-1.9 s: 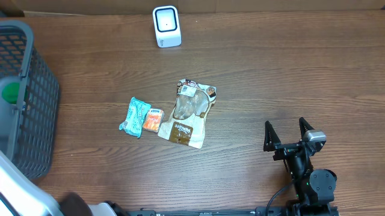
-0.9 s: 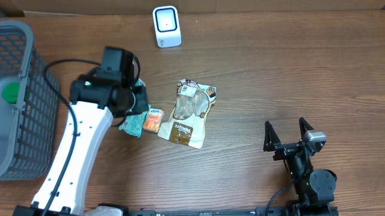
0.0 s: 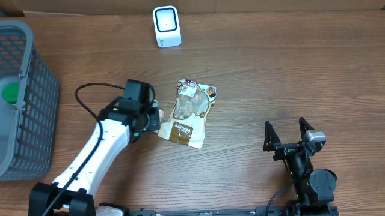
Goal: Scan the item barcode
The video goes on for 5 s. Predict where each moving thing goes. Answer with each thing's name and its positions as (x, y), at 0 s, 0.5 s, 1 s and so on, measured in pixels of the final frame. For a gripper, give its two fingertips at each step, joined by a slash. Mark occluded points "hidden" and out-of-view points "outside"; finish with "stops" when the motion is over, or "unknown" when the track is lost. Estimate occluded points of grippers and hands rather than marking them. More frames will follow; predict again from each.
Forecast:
small teal tissue pack: (155, 112) (167, 105) stops
robot's left gripper: (151, 121)/(152, 121) (160, 112)/(170, 112) (153, 90)/(173, 89) (57, 56)/(86, 46) outside outside outside/(9, 80) (3, 104)/(24, 85) (6, 104)/(27, 87) (10, 105)/(28, 91) (9, 106)/(30, 91)

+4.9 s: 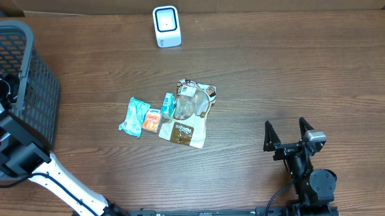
jar with green lid: (13, 94) (13, 94) (16, 90) (28, 75) (40, 61) (88, 63) (134, 77) (138, 85) (143, 89) (148, 92) (148, 92)
robot's left gripper: (10, 106)/(30, 91) (10, 103)/(25, 91) (12, 106)/(27, 94) outside outside (73, 63)/(95, 55) (123, 73)/(140, 69) (129, 83)/(145, 79) (138, 89)/(154, 85) (140, 94)/(158, 90) (124, 79)/(154, 72)

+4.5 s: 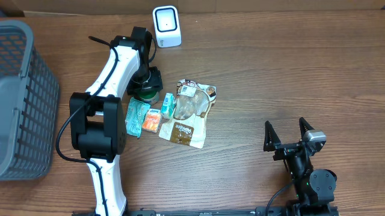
robot's left gripper: (140, 94)/(158, 90) (124, 79)/(154, 72) (80, 96)/(115, 88) (63, 97)/(97, 87) (63, 97)/(97, 87) (63, 97)/(97, 87) (62, 94)/(96, 84) (76, 79)/(105, 65) (128, 71)/(129, 71) (161, 85)/(161, 85) (181, 97)/(181, 97)
robot's right gripper: (267, 123)/(298, 119) (267, 123)/(298, 119) (267, 123)/(298, 119) (267, 123)/(298, 119) (267, 123)/(298, 119) (267, 123)/(298, 119) (267, 123)/(298, 119) (267, 123)/(297, 119) (259, 128)/(286, 122) (254, 107)/(281, 105) (243, 94)/(261, 98)

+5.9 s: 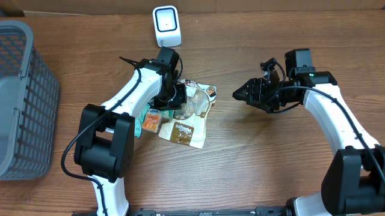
beige and brown snack pouch: (189, 113) (189, 113) (188, 113) (189, 113) (191, 112) (217, 105) (228, 105) (215, 101) (213, 100) (219, 100) (220, 82)
robot's left gripper: (180, 107)/(180, 107) (180, 108)/(180, 108) (180, 109)/(180, 109) (179, 110)/(180, 110) (178, 112)/(178, 112) (172, 79)/(172, 79) (107, 70)/(108, 70) (74, 77)/(105, 68) stops
robot's right gripper: (234, 96)/(245, 101) (215, 105)/(226, 111) (196, 114)/(207, 121) (186, 113)/(192, 117) (194, 114)/(195, 114) (224, 106)/(224, 106) (230, 108)/(230, 108) (218, 105)/(218, 105) (211, 104)/(211, 104) (222, 105)/(222, 105) (228, 103)/(228, 103)

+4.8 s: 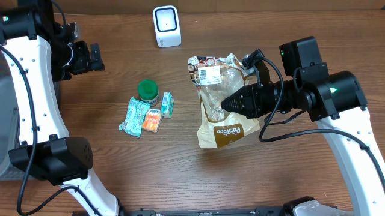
beige and brown snack pouch: (223, 101) (215, 53) (204, 18) (191, 10) (183, 13) (183, 14) (207, 19) (253, 29) (270, 44) (268, 65) (267, 85)
robot's right gripper: (224, 106)/(224, 106) (221, 71)/(221, 71) (208, 10)/(208, 10) (192, 2)/(192, 2) (188, 17)/(188, 17) (189, 15)/(189, 15) (191, 18)/(191, 18) (239, 15)/(239, 15) (278, 64)/(278, 64) (272, 85)/(275, 85) (281, 77)/(292, 81)

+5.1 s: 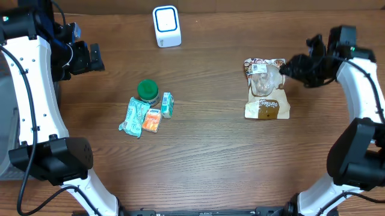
small teal tissue pack: (168, 106) (168, 106) (168, 106) (168, 106) (168, 106) (167, 106) (185, 107) hidden (194, 98) stops
robot's right gripper: (279, 69)/(291, 74) (205, 74)/(215, 76) (171, 100)/(182, 102) (167, 104)/(176, 106) (166, 107)/(173, 108) (168, 109)/(168, 109) (187, 106)/(187, 106) (195, 101)/(199, 99) (202, 87)/(215, 84) (212, 86)/(224, 86) (204, 93)/(214, 93)

